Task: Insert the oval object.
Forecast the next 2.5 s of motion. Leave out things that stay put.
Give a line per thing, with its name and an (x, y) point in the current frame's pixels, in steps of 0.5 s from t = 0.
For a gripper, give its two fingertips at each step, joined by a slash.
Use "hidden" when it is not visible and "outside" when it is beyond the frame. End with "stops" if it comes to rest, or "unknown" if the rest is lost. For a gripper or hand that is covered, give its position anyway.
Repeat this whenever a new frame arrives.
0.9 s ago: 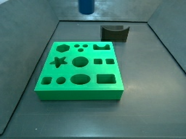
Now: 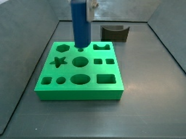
blue oval peg: (81, 23) (77, 43) (75, 58) (77, 63) (78, 68) (77, 73)
robot gripper: (90, 21)/(74, 15) (84, 44)/(73, 34) (78, 63)/(73, 49) (78, 69)/(78, 54) (77, 75)/(79, 62) (76, 82)/(78, 68)

